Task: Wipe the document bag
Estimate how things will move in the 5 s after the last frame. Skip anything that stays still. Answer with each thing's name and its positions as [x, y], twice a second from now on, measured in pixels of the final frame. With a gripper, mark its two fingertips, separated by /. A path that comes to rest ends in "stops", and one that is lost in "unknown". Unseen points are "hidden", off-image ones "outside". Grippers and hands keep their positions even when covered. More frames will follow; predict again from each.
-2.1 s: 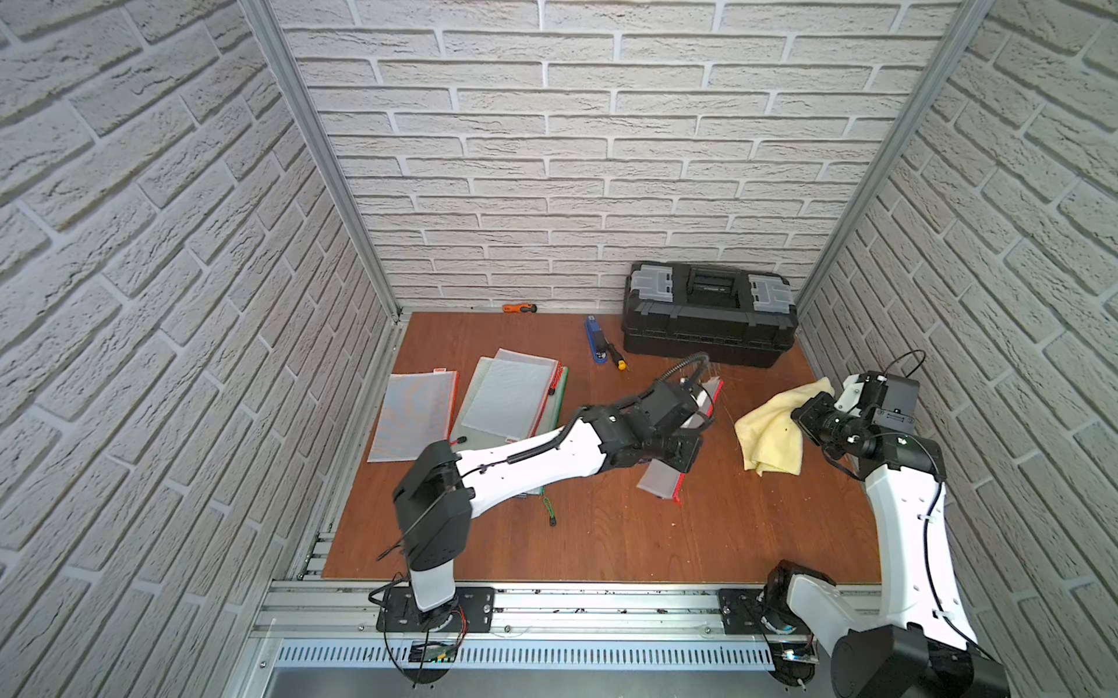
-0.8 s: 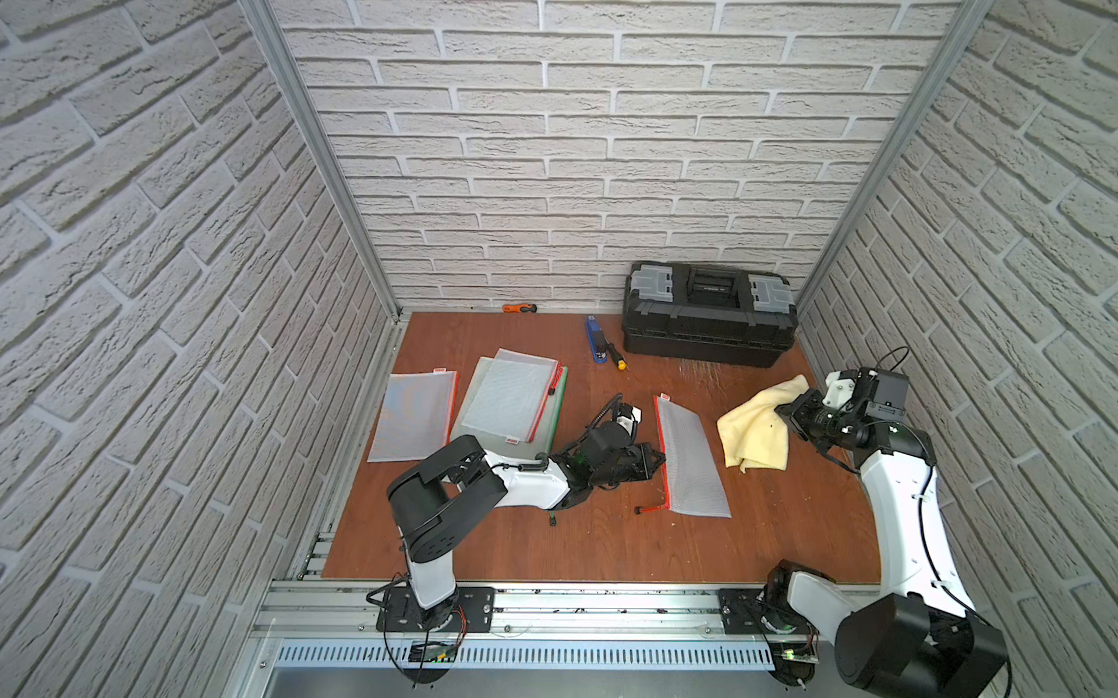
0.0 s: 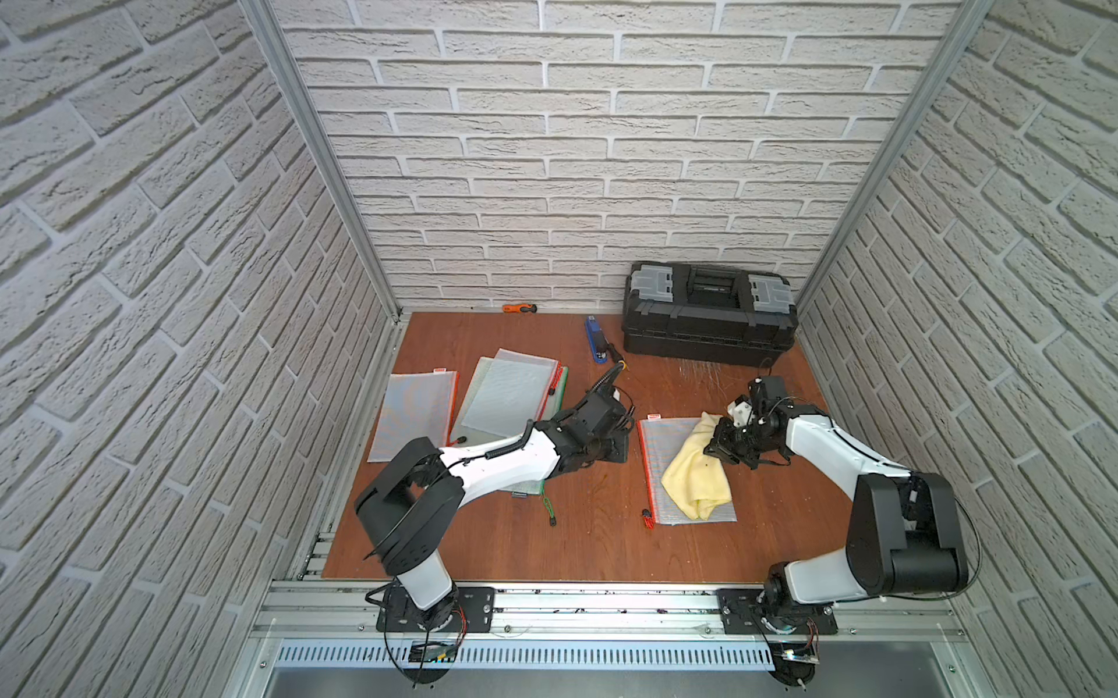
yellow cloth: [697, 473] [680, 482] [661, 480] [640, 476] [650, 457] [662, 476] [657, 489] [681, 480] [632, 459] [690, 452] [640, 473]
translucent document bag with red zipper: [687, 469] [673, 478] [662, 478] [652, 476] stops
robot's left gripper: [616, 442]/[628, 443] [638, 438]/[643, 439] [613, 456]/[614, 457] [608, 457]/[610, 457] stops
robot's right gripper: [705, 451]/[707, 452] [679, 471]/[680, 472] [660, 463]/[661, 463] [632, 461]/[633, 462] [647, 445]/[648, 445] [655, 463]/[656, 463] [653, 475]/[654, 475] [679, 461]/[680, 462] [624, 436]/[625, 437] [690, 433]/[691, 434] [632, 453]/[633, 454]

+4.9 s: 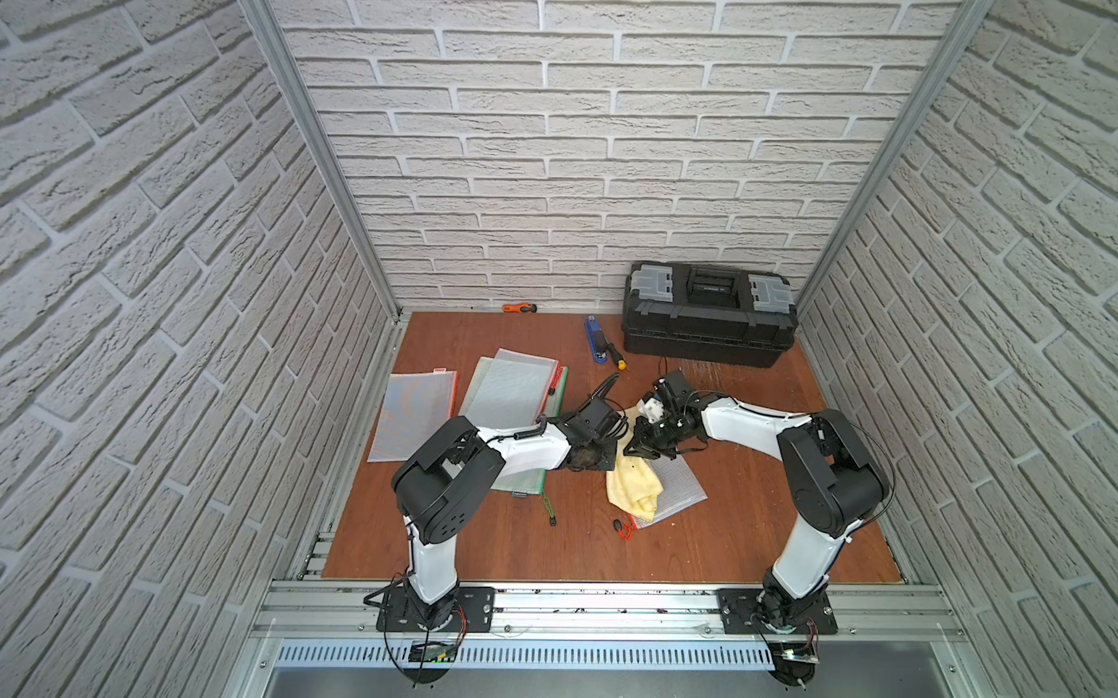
yellow cloth: [634, 473] [679, 477] [690, 478] [686, 478] [685, 478] [683, 478] [682, 474] [681, 471] [679, 468] [674, 476] [671, 478]
translucent document bag with red zipper: [653, 468] [653, 468] [651, 467] [648, 466] [650, 464] [645, 465] [574, 450] [503, 435] [437, 420] stops
robot's left gripper: [604, 459]/[605, 459] [604, 459]/[605, 459] [591, 446]/[624, 445] [585, 484]/[615, 479] [607, 477]/[623, 473] [614, 477]/[615, 477] [570, 438]/[572, 438] [439, 419]/[440, 418] [410, 419]/[411, 418] [388, 425]/[410, 409] [366, 408]/[412, 383]
robot's right gripper: [626, 452]/[628, 452] [700, 459]/[701, 460] [692, 462]/[693, 463] [687, 461]/[688, 462] [684, 462]/[685, 462] [682, 462]/[683, 462] [685, 426]/[686, 427] [686, 442]/[687, 442] [684, 443]/[685, 444] [678, 449]/[679, 450] [674, 451]/[676, 451]

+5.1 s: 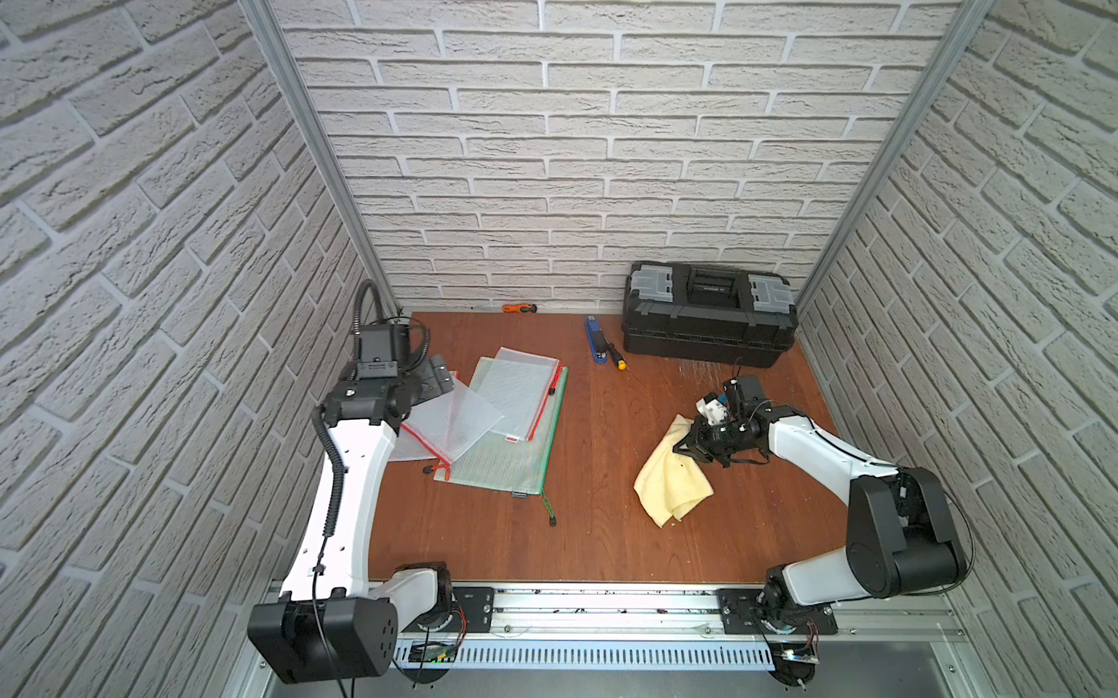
yellow cloth: [671, 478] [672, 484] [674, 486] [674, 487] [675, 487] [676, 488] [684, 484] [702, 474] [719, 464] [699, 458] [665, 461]
translucent document bag with red zipper: [512, 394] [512, 394] [512, 394] [512, 394] [513, 395] [514, 396] [539, 406] [589, 427] [640, 448] [655, 455] [654, 455]
robot's left gripper: [392, 392]/[441, 373] [511, 386]/[553, 390] [529, 399]/[563, 407] [522, 407]/[549, 411] [528, 407]/[545, 409] [538, 407]/[539, 408] [607, 391]/[608, 391] [658, 431]/[659, 432] [665, 467]/[692, 473] [640, 436]/[647, 436] [603, 457]/[604, 457]
robot's right gripper: [674, 450]/[675, 451] [677, 459]/[678, 460] [679, 463]/[681, 463] [680, 464]/[681, 465] [681, 466]/[682, 467] [681, 466]/[683, 467] [684, 464]/[685, 465] [718, 445]/[720, 445] [733, 441]/[734, 442] [705, 433]/[706, 433] [661, 431]/[663, 431]

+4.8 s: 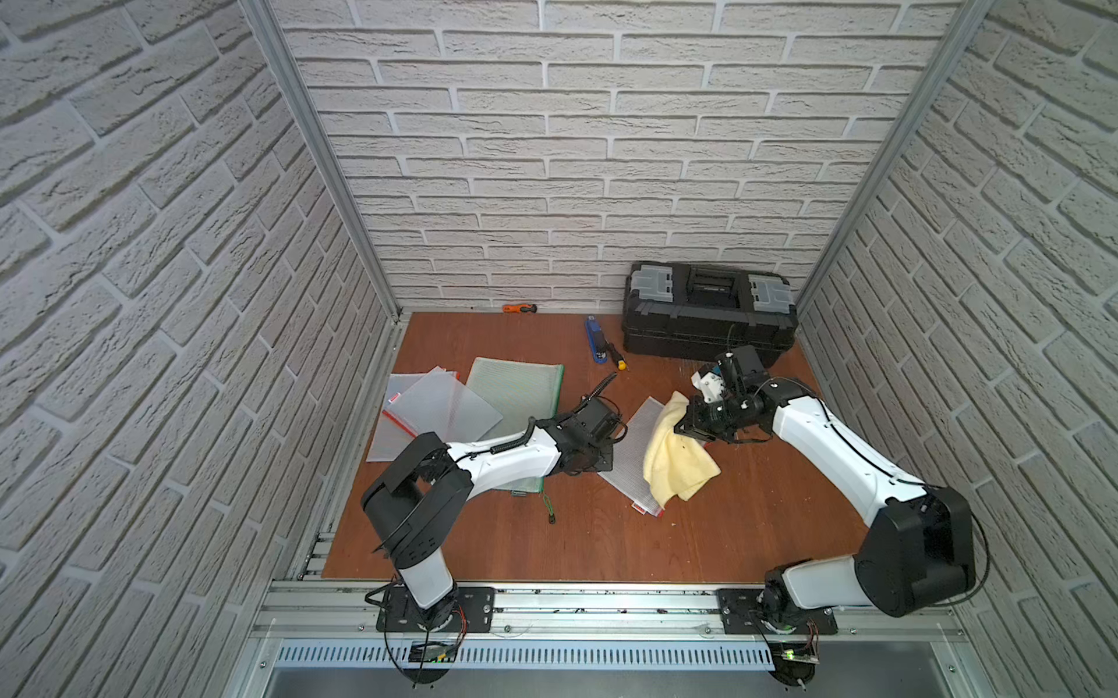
yellow cloth: [676, 455] [647, 470] [634, 477] [660, 465] [656, 473] [658, 461] [655, 463] [673, 469] [671, 486] [671, 474] [674, 446]
robot's right gripper: [676, 430]/[677, 430] [637, 442]/[638, 442] [621, 455]/[622, 455] [640, 454]/[641, 454] [676, 442]/[677, 442] [637, 459]/[638, 460] [675, 428]/[676, 429] [654, 465]/[655, 466] [691, 456]/[692, 456] [648, 469]/[650, 469] [685, 423]/[686, 424]

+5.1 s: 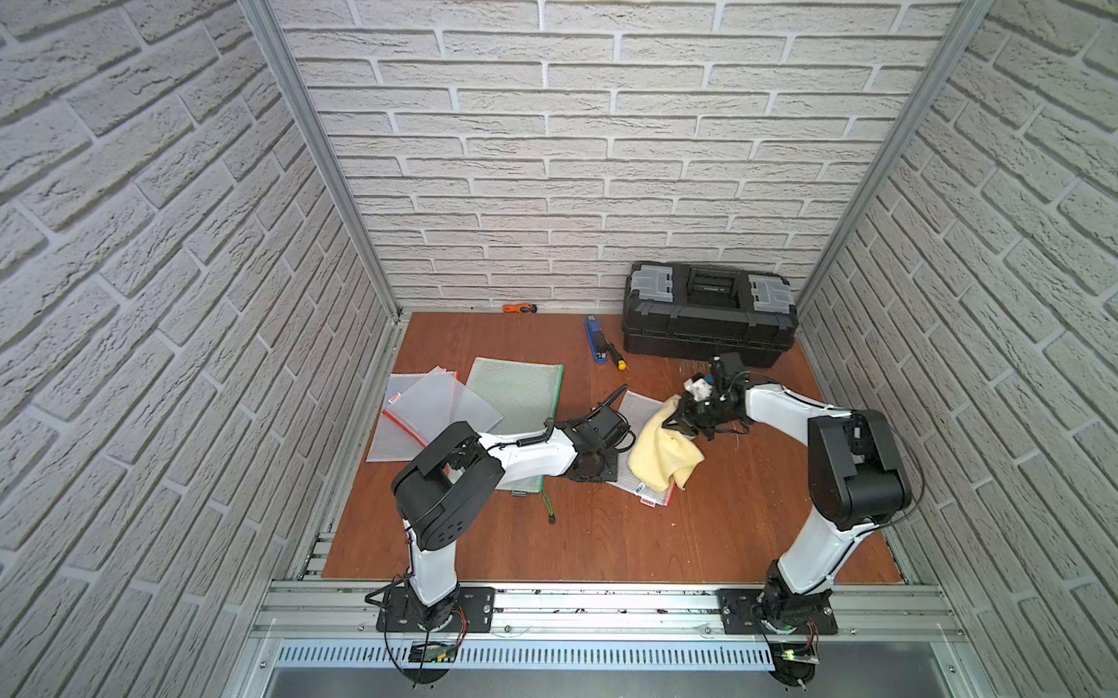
yellow cloth: [664, 448] [679, 433] [726, 413] [792, 407] [780, 419] [774, 422] [772, 423] [771, 424] [769, 426] [758, 428] [702, 455]
translucent document bag with red zipper: [650, 448] [651, 451] [650, 454] [648, 455] [648, 454] [648, 454] [674, 441] [703, 427] [709, 426] [687, 455] [671, 471]
robot's left gripper: [603, 473]/[604, 473] [603, 474]/[605, 474] [602, 474]/[603, 474] [639, 437]/[669, 449] [668, 452]/[697, 468] [668, 458]/[688, 470] [679, 462]/[680, 463] [707, 441]/[708, 441] [718, 412]/[719, 412] [659, 446]/[660, 446] [584, 451]/[617, 450]
robot's right gripper: [663, 426]/[664, 426] [636, 420]/[637, 421] [731, 397]/[732, 398] [825, 386]/[826, 388] [801, 401]/[802, 403] [796, 402]/[797, 403] [796, 402]/[797, 403] [799, 404]/[800, 406] [796, 409]/[797, 411] [785, 409]/[785, 411] [717, 433]/[717, 434]

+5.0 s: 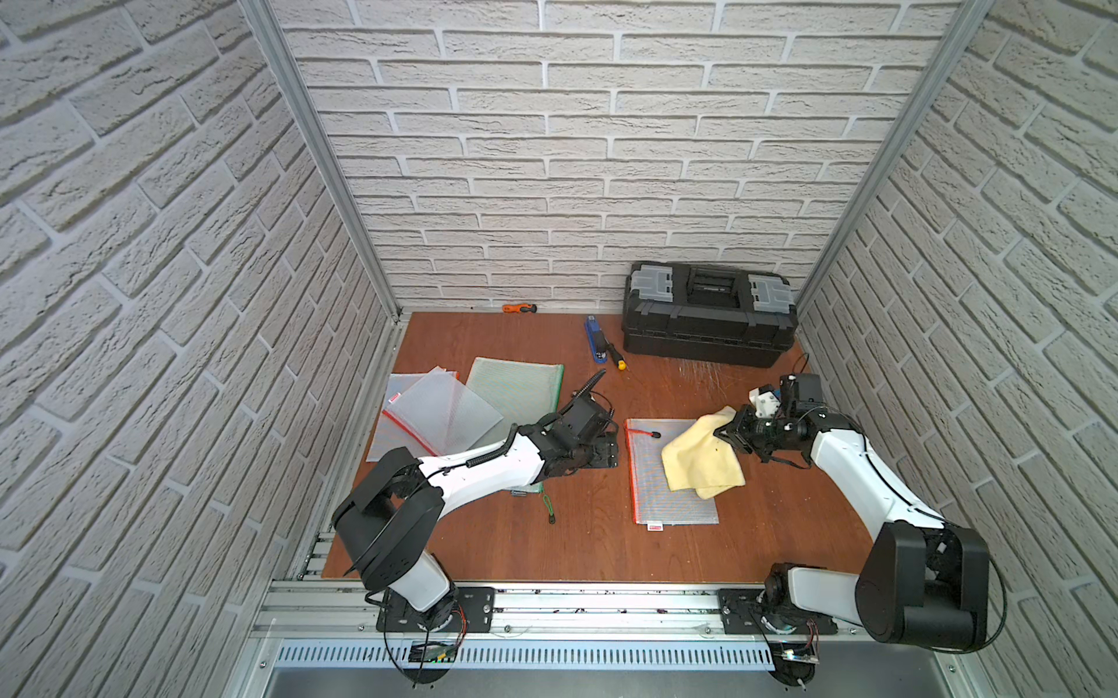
yellow cloth: [702, 455] [684, 480] [667, 499] [648, 501] [637, 502] [627, 502] [661, 494] [654, 485] [645, 459] [663, 469] [653, 470]
translucent document bag with red zipper: [671, 471] [672, 471] [663, 476] [645, 476] [644, 476] [643, 476] [648, 468] stops
robot's left gripper: [584, 451]/[617, 450] [624, 438]/[632, 439] [632, 437]/[637, 438] [628, 442]/[630, 442] [609, 443]/[610, 444] stops
robot's right gripper: [716, 433]/[717, 434] [685, 459]/[686, 460] [666, 483]/[667, 483] [643, 483]/[644, 484] [642, 485]/[643, 485] [617, 483]/[618, 483] [665, 469]/[667, 469] [654, 463]/[655, 464] [636, 436]/[637, 437] [676, 445]/[677, 446] [641, 445]/[642, 445]

